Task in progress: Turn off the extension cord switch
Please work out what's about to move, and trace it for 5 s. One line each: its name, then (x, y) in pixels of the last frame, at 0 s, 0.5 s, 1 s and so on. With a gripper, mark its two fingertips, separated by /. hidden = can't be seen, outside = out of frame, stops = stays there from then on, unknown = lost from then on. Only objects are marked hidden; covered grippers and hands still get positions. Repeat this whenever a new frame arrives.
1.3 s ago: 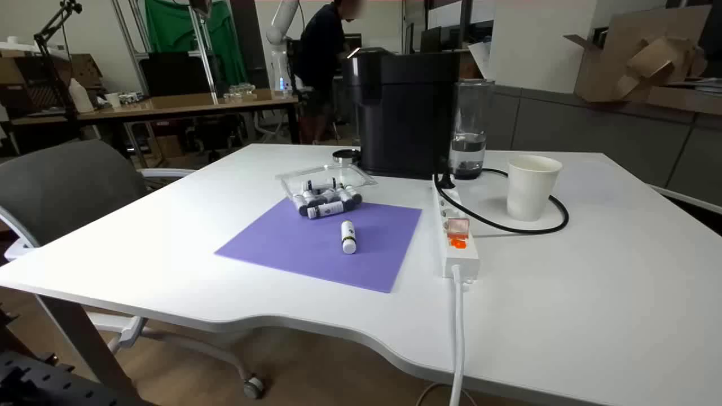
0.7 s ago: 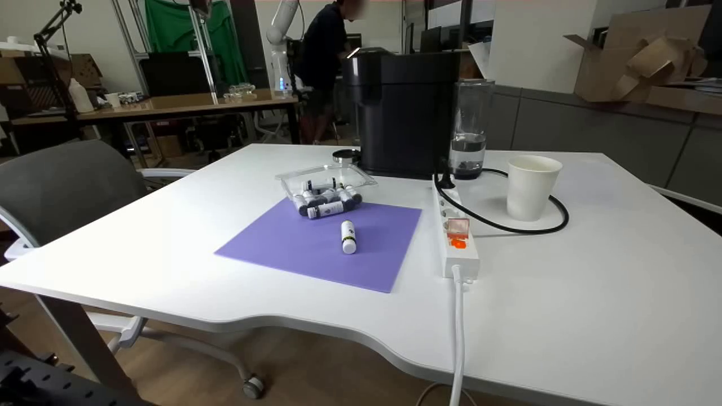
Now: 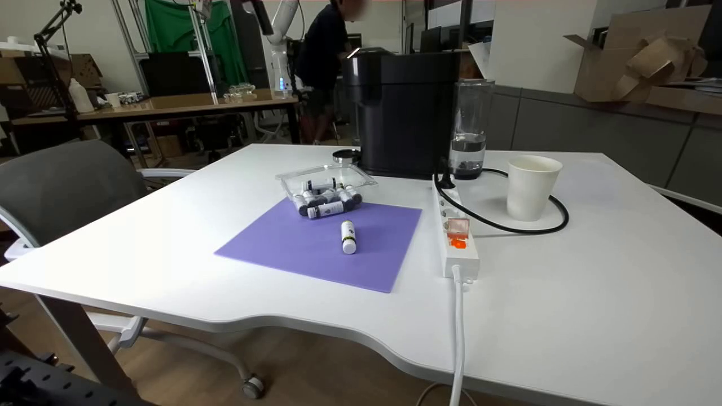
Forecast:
gripper: (336, 11)/(273, 33) (405, 55)/(340, 70) (443, 117)/(375, 117) (458, 124)/(390, 124) (470, 158)/(412, 157) (473, 193)/(451, 194) (461, 213)/(460, 213) (458, 222)/(457, 222) (454, 225)/(454, 225) (457, 225)/(456, 225) (452, 240)/(451, 240)

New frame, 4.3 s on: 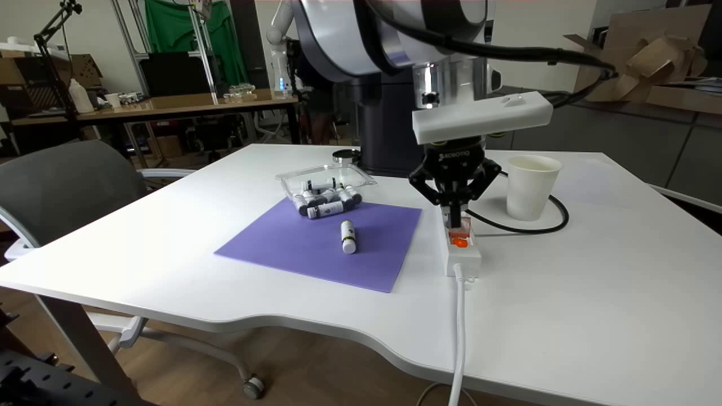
white power strip with orange switch: (456, 228) (456, 228) (456, 228) (456, 228) (456, 228) (456, 228) (455, 227) (452, 226) (443, 222) stops
gripper: (457, 225)/(456, 225) (454, 233)/(454, 233) (452, 241)/(452, 241) (455, 238)/(454, 238) (462, 239)/(461, 239) (463, 240)/(462, 240) (464, 240)/(464, 240) (460, 238)/(459, 238) (445, 233)/(444, 233) (432, 233)/(432, 233) (435, 201)/(418, 203)

